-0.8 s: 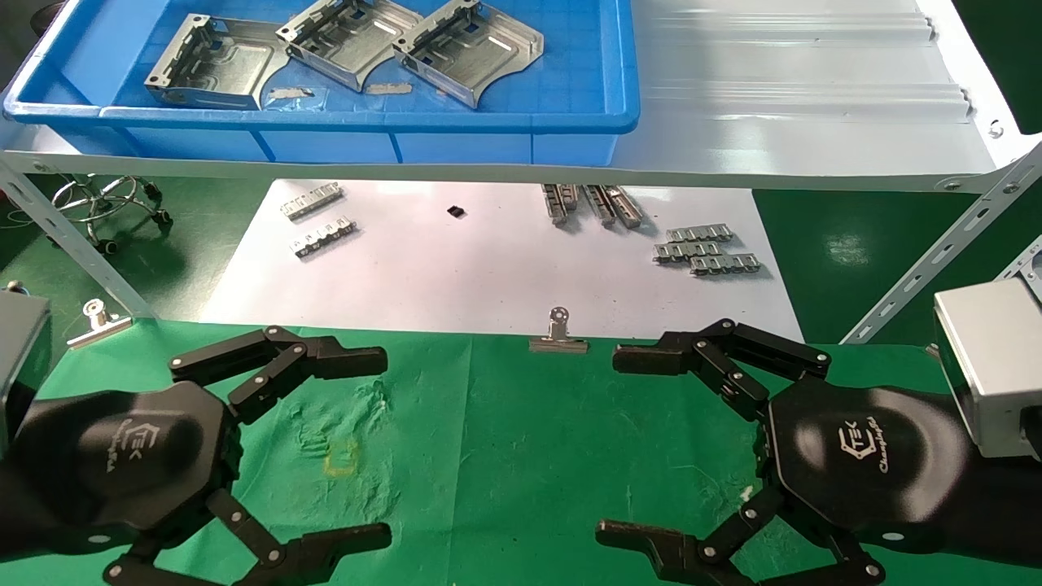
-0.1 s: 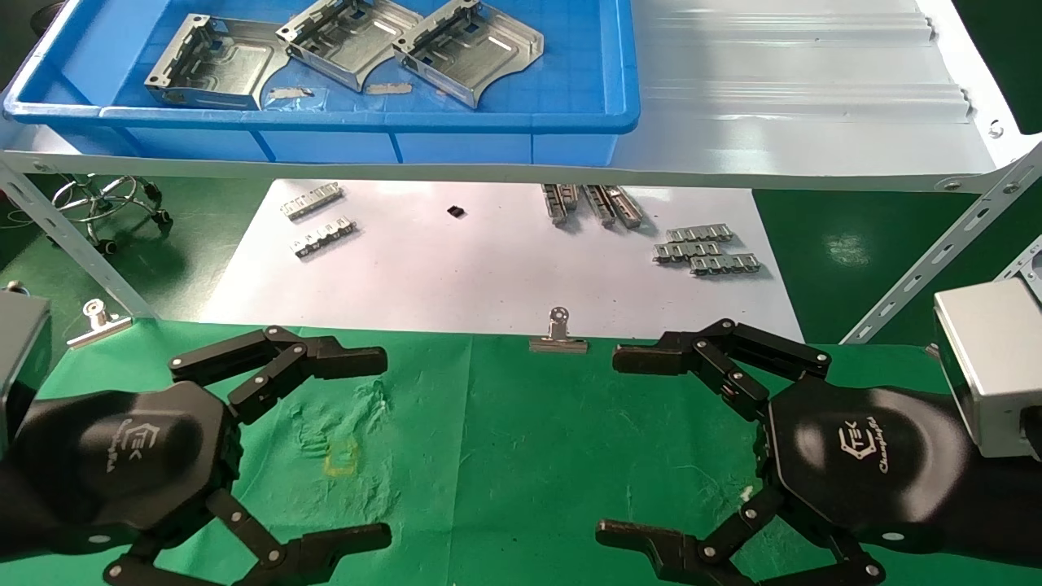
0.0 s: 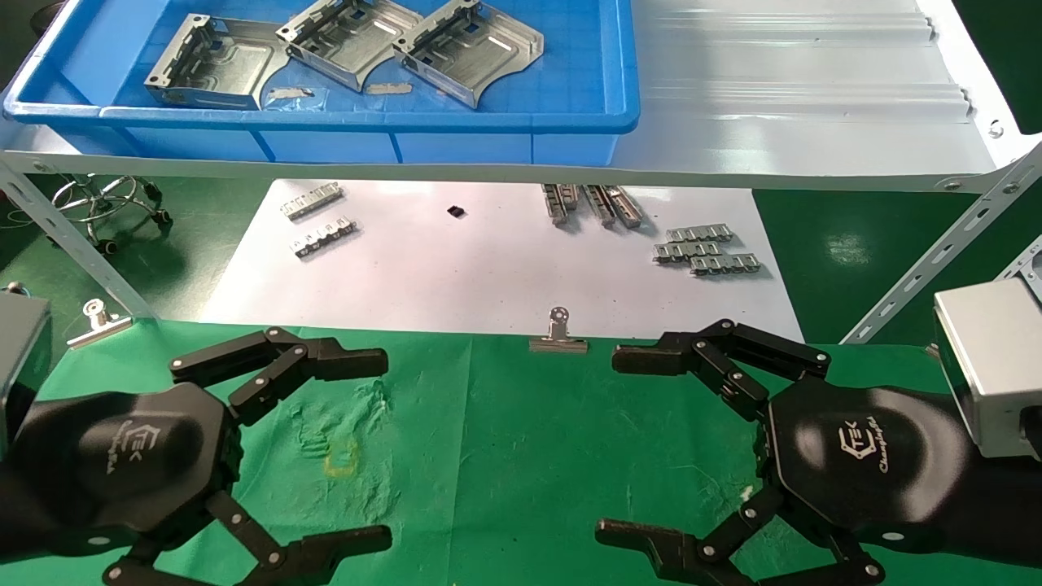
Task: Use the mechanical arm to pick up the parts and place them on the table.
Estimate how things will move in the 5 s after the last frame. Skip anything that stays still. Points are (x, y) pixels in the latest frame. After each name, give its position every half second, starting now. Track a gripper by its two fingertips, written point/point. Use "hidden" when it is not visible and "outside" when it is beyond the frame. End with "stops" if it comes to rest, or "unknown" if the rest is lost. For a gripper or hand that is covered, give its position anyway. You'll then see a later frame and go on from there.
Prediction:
silver sheet-metal bracket: (218, 63) (218, 63) (218, 63) (218, 63) (218, 63) (218, 63) (216, 62) (218, 70) (265, 125) (311, 181) (319, 325)
robot's left gripper: (353, 502)/(353, 368) (375, 240)/(340, 163) (342, 79)/(288, 35) (253, 24)/outside (209, 40)/(142, 5) (208, 60)/(153, 31) (196, 62)/(166, 46) (175, 32)/(164, 26) outside (303, 96)/(298, 82) (334, 315)/(334, 303)
robot's right gripper: (555, 539)/(566, 373) (547, 525)/(558, 382) (534, 489)/(541, 407) (530, 457)/(533, 434) stops

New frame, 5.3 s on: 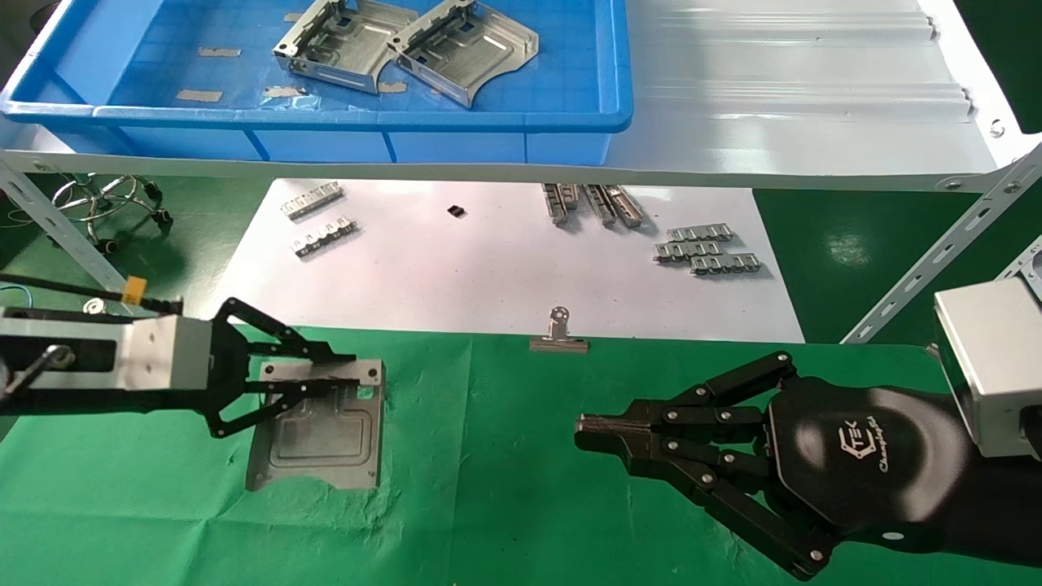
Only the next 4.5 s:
silver sheet-metal bracket: (317, 425) (332, 474) stops
robot's left gripper: (336, 386)/(337, 375) (345, 439)/(346, 429) (344, 443)/(345, 433) (342, 441)/(344, 420) (349, 463)/(352, 406) (359, 474)/(359, 385) (364, 488)/(361, 380) (358, 521)/(359, 391) (347, 560)/(355, 408) (348, 555)/(356, 406)
robot's right gripper: (530, 449)/(531, 441) (530, 449)/(531, 441) (530, 449)/(531, 441) (530, 449)/(531, 441) (530, 450)/(531, 441) (530, 465)/(534, 427) (538, 502)/(547, 398) (551, 532)/(562, 378) stops

